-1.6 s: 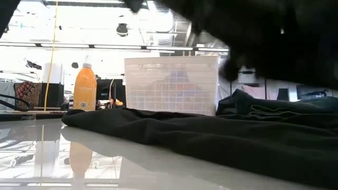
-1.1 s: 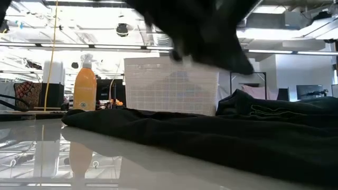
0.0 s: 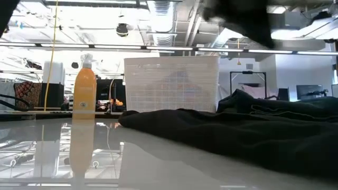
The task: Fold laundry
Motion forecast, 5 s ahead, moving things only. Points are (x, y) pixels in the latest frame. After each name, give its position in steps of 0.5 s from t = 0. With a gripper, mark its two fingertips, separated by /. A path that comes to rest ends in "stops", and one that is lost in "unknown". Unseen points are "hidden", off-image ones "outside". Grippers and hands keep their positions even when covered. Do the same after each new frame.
black garment: (251, 137) (252, 128) (253, 119) (253, 123) (253, 125) (253, 125) (253, 125) (253, 125) (249, 124) (242, 123) (228, 121)
robot's left gripper: (289, 45)/(289, 45) (133, 40)/(133, 40) (109, 55)/(109, 55) (109, 60)/(109, 60) (157, 57)/(157, 57) (202, 83)/(209, 80) (193, 90)/(207, 93) (179, 99)/(193, 103) (166, 88)/(166, 88) (144, 82)/(144, 82) (114, 79)/(120, 82)
robot's right gripper: outside outside (193, 49)/(192, 50) (178, 77)/(176, 82) (238, 41)/(228, 54) (278, 56)/(264, 65) (296, 52)/(278, 59) (296, 53)/(278, 59) (283, 53)/(267, 58) (234, 61)/(229, 64) (202, 92)/(200, 94)

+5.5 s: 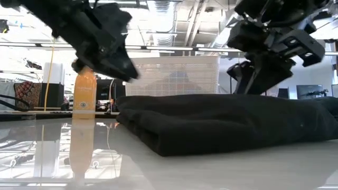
black garment: (228, 122) (165, 123) (102, 123) (94, 124) (99, 125) (113, 125) (161, 119) (167, 122) stops
robot's left gripper: (129, 76)/(136, 74) (186, 128)/(187, 128) (66, 129)/(66, 129) (92, 56)/(92, 56) (78, 134)/(78, 134) (24, 159)/(24, 159) (36, 111)/(36, 111) (3, 105)/(3, 105) (55, 60)/(55, 60) (47, 89)/(39, 86) (35, 91)/outside
robot's right gripper: (240, 110)/(230, 111) (235, 135)/(227, 135) (232, 95)/(222, 95) (192, 105)/(190, 104) (191, 116)/(191, 116) (217, 104)/(217, 104) (283, 85)/(282, 86) outside/(337, 127) (309, 71)/(297, 77) (276, 93)/(266, 97) (267, 138)/(259, 138)

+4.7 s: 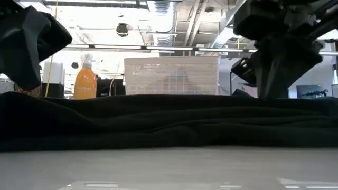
black garment: (167, 122) (165, 125) (161, 130) (164, 129) (167, 129) (182, 132) (126, 129) (126, 129) (166, 121) (206, 113) (246, 106)
robot's left gripper: (33, 83)/outside (35, 96)/(4, 91) outside outside (80, 105)/(78, 112) (80, 115)/(75, 123) (123, 45)/(123, 40) (128, 77)/(127, 76) (131, 95)/(131, 96) (131, 94)/(132, 94) (189, 114)/(195, 114)
robot's right gripper: (268, 109)/(260, 111) (270, 148)/(262, 148) (270, 144)/(262, 145) (289, 107)/(279, 111) (257, 104)/(252, 106) outside/(331, 147) (256, 74)/(247, 72) (227, 117)/(210, 105) (211, 151)/(195, 136) (240, 140)/(237, 138) (313, 54)/(309, 55)

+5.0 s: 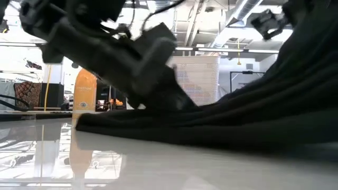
black garment: (246, 106) (244, 99) (243, 92) (238, 88) (223, 91) (206, 92) (188, 92) (186, 93) (184, 95) (180, 98) (175, 103)
robot's left gripper: (189, 114)/(195, 114) (276, 127)/(286, 127) (213, 99)/(215, 102) (206, 101)/(207, 101) (212, 118)/(212, 118) (124, 26)/(124, 26) outside (188, 6)/(188, 6) (172, 5)/(173, 3) (175, 34)/(176, 24) (152, 67)/(152, 65)
robot's right gripper: (313, 54)/(309, 55) (295, 0)/(291, 3) (243, 51)/(241, 52) (229, 46)/(228, 48) (198, 86)/(197, 88) (192, 113)/(191, 115) (182, 95)/(180, 99) (181, 93)/(180, 99) (182, 90)/(179, 106) (184, 90)/(181, 107) (185, 97)/(182, 111)

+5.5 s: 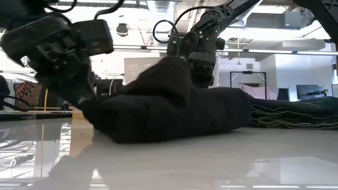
black garment: (170, 107) (169, 106) (168, 101) (168, 101) (158, 106) (163, 110) (166, 109) (166, 110) (169, 111) (177, 113) (177, 113)
robot's left gripper: (104, 119)/(104, 119) (104, 113)/(104, 113) (123, 93)/(123, 93) (124, 89)/(124, 89) (101, 66)/(101, 66) (73, 101)/(73, 101) (99, 99)/(98, 98) (107, 53)/(108, 47) (136, 76)/(135, 71) (115, 117)/(116, 117) (135, 42)/(135, 41)
robot's right gripper: (190, 114)/(190, 121) (187, 64)/(184, 74) (251, 42)/(228, 59) (220, 95)/(208, 95) (206, 158)/(199, 152) (229, 157)/(212, 153) (226, 152)/(211, 150) (224, 146)/(209, 147) (215, 130)/(202, 135) (223, 82)/(207, 94) (202, 83)/(194, 89)

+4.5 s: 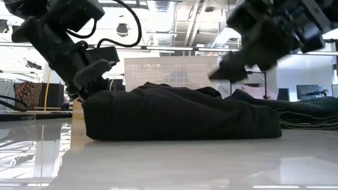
black garment: (177, 113) (177, 113) (177, 114) (177, 116) (167, 118) (172, 119) (182, 120) (183, 121) (185, 123) (185, 124) (205, 121)
robot's left gripper: (115, 117)/(116, 117) (135, 42)/(135, 41) (147, 109)/(147, 109) (136, 117)/(136, 117) (127, 114)/(127, 114) (116, 29)/(116, 29) (135, 96)/(135, 96) (152, 94)/(152, 94) (152, 31)/(152, 31) (171, 101)/(171, 101) (124, 116)/(124, 116)
robot's right gripper: (223, 82)/(207, 94) (202, 83)/(194, 89) (179, 110)/(175, 109) (188, 118)/(188, 118) (206, 148)/(206, 148) (209, 98)/(208, 100) (213, 88)/(208, 93) (222, 131)/(218, 134) (216, 68)/(210, 76) (157, 89)/(154, 94) (193, 145)/(191, 145)

